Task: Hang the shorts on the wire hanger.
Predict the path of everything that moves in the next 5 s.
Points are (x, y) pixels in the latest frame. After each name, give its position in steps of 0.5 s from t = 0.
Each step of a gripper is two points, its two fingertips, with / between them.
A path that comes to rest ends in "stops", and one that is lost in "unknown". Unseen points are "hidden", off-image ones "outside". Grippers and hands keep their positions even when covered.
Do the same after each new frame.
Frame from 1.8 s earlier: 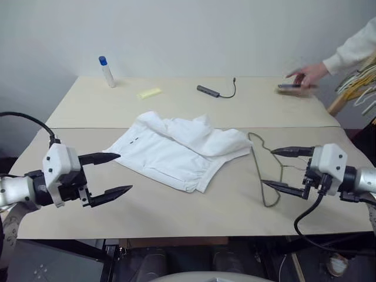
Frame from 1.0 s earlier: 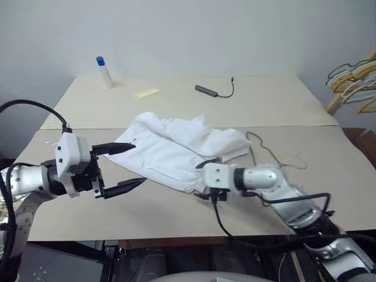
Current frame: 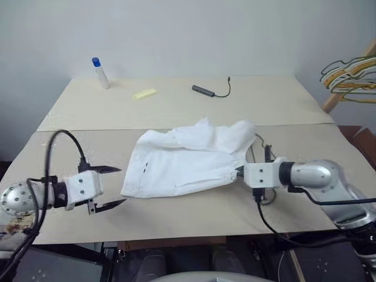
white shorts: (188, 159) (190, 154) (190, 146) (193, 32) (192, 113) (181, 150) (176, 173) (183, 185) (182, 186) (180, 186) (177, 185)
green wire hanger: (267, 167) (266, 167) (266, 166) (265, 163) (247, 155) (251, 159) (250, 160) (257, 163) (267, 152) (279, 137) (285, 99)
left gripper: (122, 170)/(127, 199) (131, 171)/(133, 185) (137, 155)/(137, 157) outside (149, 106)/(150, 108) (129, 206)/(129, 208) (136, 253)/(137, 256) (121, 226)/(115, 247) (131, 193)/(128, 215) (148, 158)/(150, 178) (162, 119)/(167, 133)
right gripper: (235, 169)/(236, 172) (233, 162)/(234, 165) (231, 145)/(232, 149) outside (239, 116)/(239, 119) (230, 152)/(233, 155) (231, 173)/(234, 177) (257, 184)/(258, 199) (272, 175)/(271, 188) (283, 162)/(282, 170) (302, 136)/(301, 138)

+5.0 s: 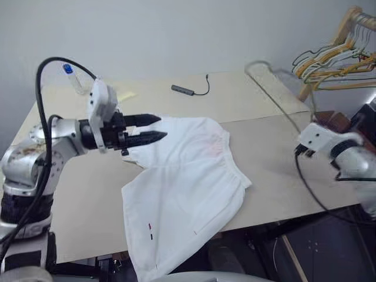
white shorts: (177, 185) (168, 188) (167, 188) (167, 189) (172, 186) (176, 185) stops
green wire hanger: (285, 99) (230, 125) (224, 122) (221, 123) (217, 126) (217, 130) (219, 130) (238, 133) (265, 143) (266, 153) (264, 155)
left gripper: (162, 119)/(167, 133) (168, 110)/(175, 135) (174, 128)/(178, 141) (180, 142)/(180, 145) (175, 143)/(176, 145) (174, 144)/(175, 147) (176, 141)/(177, 147) (164, 122)/(168, 142) (153, 120)/(158, 149) (152, 129)/(156, 158) (152, 130)/(157, 160)
right gripper: (302, 136)/(301, 138) (266, 124)/(266, 127) (259, 120)/(259, 123) (253, 116)/(251, 126) (258, 120)/(255, 140) (257, 128)/(253, 150) (249, 143)/(247, 151) (262, 161)/(261, 163) (275, 179)/(275, 181) (270, 188)/(270, 190) (273, 193)/(272, 195)

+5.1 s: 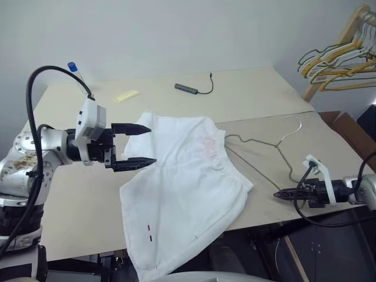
white shorts: (177, 185) (178, 185) (180, 184) (185, 178) (175, 187) (171, 188) (170, 187) (170, 187) (171, 187) (179, 185) (186, 182)
green wire hanger: (264, 156) (254, 153) (249, 145) (239, 117) (205, 125) (202, 123) (199, 119) (190, 111) (190, 111) (182, 124) (179, 127)
left gripper: (152, 130)/(157, 160) (153, 131)/(158, 161) (153, 131)/(158, 161) (155, 106)/(161, 138) (165, 106)/(164, 134) (168, 135)/(171, 143) (169, 136)/(171, 138) (163, 135)/(164, 136) (162, 134)/(163, 136) (154, 143)/(155, 145) (153, 143)/(154, 145)
right gripper: (274, 194)/(273, 196) (265, 187)/(265, 189) (259, 175)/(258, 177) (263, 142)/(261, 144) (239, 143)/(238, 145) (239, 139)/(237, 144) (247, 121)/(242, 136) (276, 140)/(258, 155) (210, 154)/(201, 163) (222, 148)/(219, 151) (231, 144)/(231, 146)

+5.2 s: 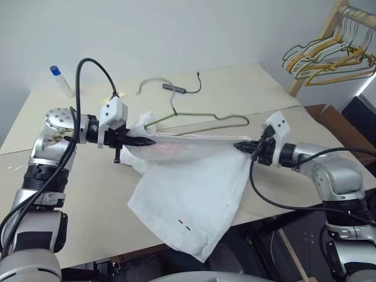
green wire hanger: (180, 125) (178, 132) (179, 141) (181, 144) (185, 140) (189, 137) (189, 140) (181, 155) (181, 162) stops
left gripper: (154, 141)/(156, 143) (149, 146)/(151, 148) (150, 151)/(152, 152) (151, 151)/(152, 153) (154, 146)/(156, 148) (157, 144)/(159, 145) (160, 143)/(161, 148) (163, 133)/(161, 158) (162, 141)/(159, 166) (158, 147)/(154, 172) (156, 157)/(154, 168)
right gripper: (234, 144)/(234, 146) (235, 142)/(235, 144) (235, 141)/(235, 143) (231, 132)/(223, 142) (230, 128)/(219, 148) (221, 136)/(215, 151) (214, 148)/(211, 153) (215, 154)/(212, 157) (213, 160)/(211, 163) stops

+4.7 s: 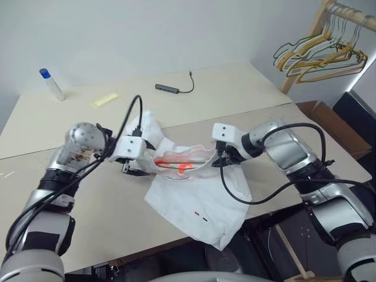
white shorts: (195, 183) (194, 182) (194, 179) (194, 177) (193, 177) (193, 176) (192, 177) (192, 179) (202, 175) (264, 154) (323, 152)
green wire hanger: (182, 164) (180, 163) (180, 150) (180, 143) (180, 142) (181, 141) (183, 139) (187, 138) (224, 128) (323, 113) hidden
left gripper: (156, 150)/(150, 175) (156, 162)/(156, 164) (155, 151)/(156, 153) (154, 144)/(156, 146) (153, 143)/(155, 145) (153, 143)/(155, 145) (151, 133)/(157, 149) (154, 111)/(157, 137) (153, 74)/(163, 103) (184, 46)/(198, 70) (183, 37)/(197, 58)
right gripper: (212, 163)/(210, 165) (211, 162)/(209, 164) (212, 155)/(210, 158) (221, 139)/(216, 153) (222, 142)/(217, 156) (219, 150)/(216, 156) (219, 153)/(217, 156) (220, 158)/(218, 161) (239, 162)/(238, 164) (304, 150)/(303, 152) (364, 145)/(363, 147)

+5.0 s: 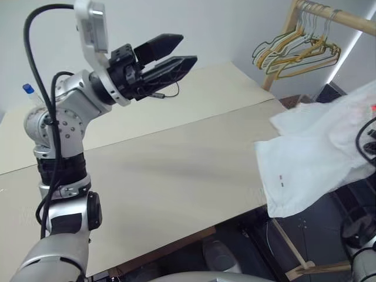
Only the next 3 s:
white shorts: (323, 152) (341, 162) (343, 166) (345, 171) (342, 172) (337, 173) (340, 179)
left gripper: (183, 37)/(197, 58) (182, 39)/(197, 62) (185, 44)/(199, 68) (187, 48)/(201, 74) (179, 65)/(192, 92) (164, 94)/(178, 120) (154, 120)/(167, 147)
right gripper: (364, 145)/(363, 147) outside outside outside outside (293, 59)/(260, 79) (265, 75)/(241, 98)

